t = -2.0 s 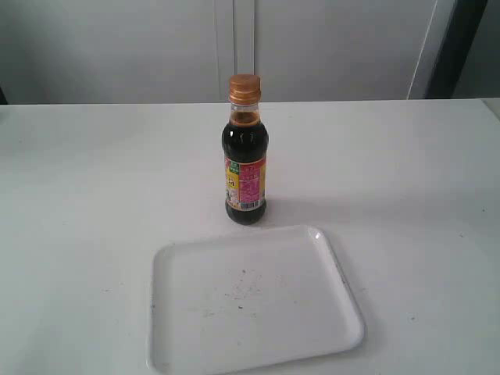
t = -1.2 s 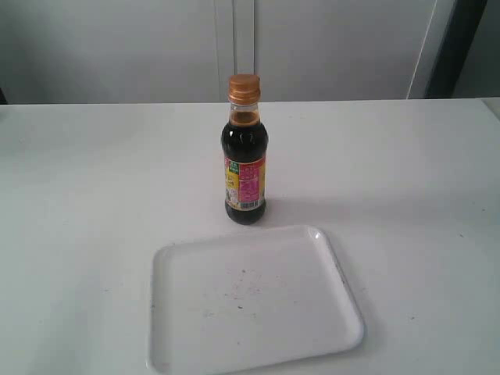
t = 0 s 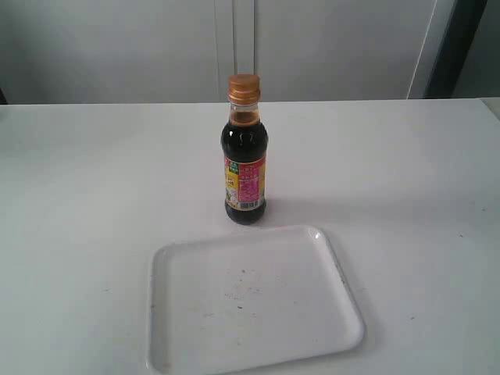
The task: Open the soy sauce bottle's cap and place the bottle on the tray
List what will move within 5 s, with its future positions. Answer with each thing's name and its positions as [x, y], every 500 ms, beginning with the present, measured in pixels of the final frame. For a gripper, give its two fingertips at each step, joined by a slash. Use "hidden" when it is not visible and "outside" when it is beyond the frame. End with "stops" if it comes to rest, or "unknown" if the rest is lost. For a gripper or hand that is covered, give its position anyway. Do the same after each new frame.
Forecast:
robot's left gripper: outside [64, 26]/[66, 26] [142, 32]/[144, 33] [164, 13]/[210, 35] [211, 35]/[255, 60] [235, 66]/[274, 91] [244, 85]/[282, 111] [243, 109]/[280, 134] [244, 117]/[281, 139] [250, 121]/[285, 142] [262, 135]/[284, 151]

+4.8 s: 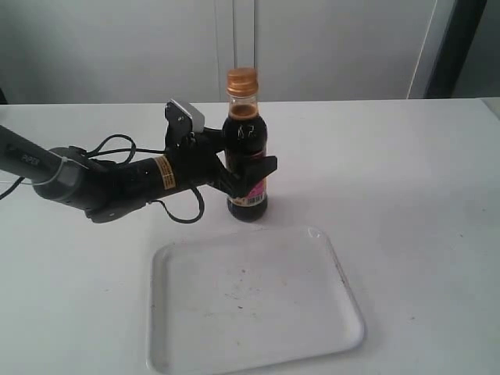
robot's left gripper: [252, 126]/[286, 145] [268, 141]/[287, 162] [271, 144]/[289, 167] [271, 144]/[290, 168] [271, 144]/[290, 168] stops
robot's right gripper: outside outside outside outside outside outside [389, 124]/[389, 124] [286, 127]/[286, 127] [261, 121]/[261, 121] [255, 109]/[255, 109] [255, 111]/[255, 111]

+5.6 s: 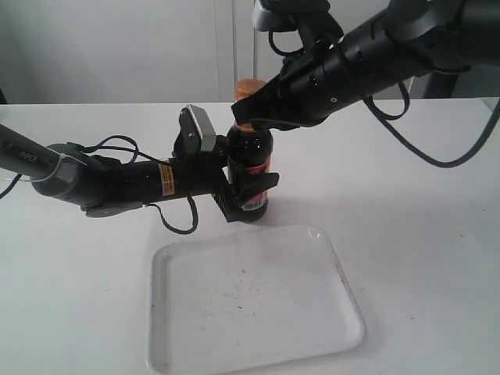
soy sauce bottle with orange flip cap: [250, 156] [250, 156] [250, 153] [251, 151] [251, 149] [250, 148] [246, 125] [236, 116] [223, 124] [223, 140] [255, 162]
robot's left gripper: [273, 144]/[291, 171] [273, 144]/[290, 171] [274, 144]/[291, 172] [274, 144]/[291, 172] [274, 144]/[291, 172] [272, 142]/[290, 169] [269, 128]/[289, 152] [263, 110]/[284, 136] [253, 120]/[275, 149] [252, 141]/[275, 171] [281, 158]/[306, 195]
robot's right gripper: [253, 121]/[253, 121] [248, 104]/[248, 104] [250, 58]/[251, 58] [253, 58]/[253, 58] [338, 76]/[338, 76] [432, 76]/[432, 76] [445, 88]/[445, 88] [444, 94]/[444, 94] [442, 92]/[442, 92] [436, 88]/[436, 88] [433, 86]/[433, 86]

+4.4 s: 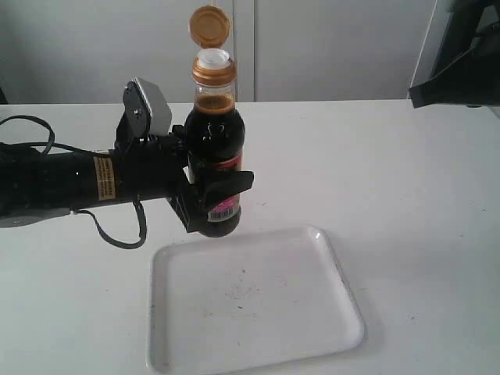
soy sauce bottle with orange flip cap: [215, 136] [254, 155] [261, 187] [263, 199] [266, 208] [268, 215] [265, 220] [263, 221] stops
robot's left gripper: [245, 134]/[268, 164] [283, 152]/[308, 190] [285, 180]/[311, 216] [288, 185]/[316, 221] [288, 199]/[315, 231] [294, 209]/[319, 244] [299, 186]/[332, 234] [302, 160]/[336, 211] [298, 128]/[336, 175] [290, 111]/[338, 154] [289, 89]/[340, 130]

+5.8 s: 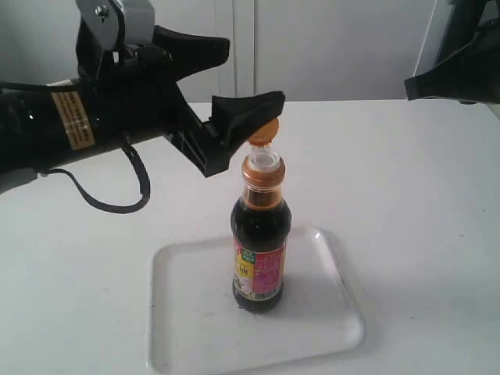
robot's left gripper: [246, 32]/[305, 76] [185, 31]/[189, 34] [75, 119]/[78, 120] outside outside outside outside outside outside outside outside
robot's right gripper: [433, 85]/[433, 85] [433, 85]/[433, 85] [458, 134]/[458, 134] outside outside outside outside outside outside stops

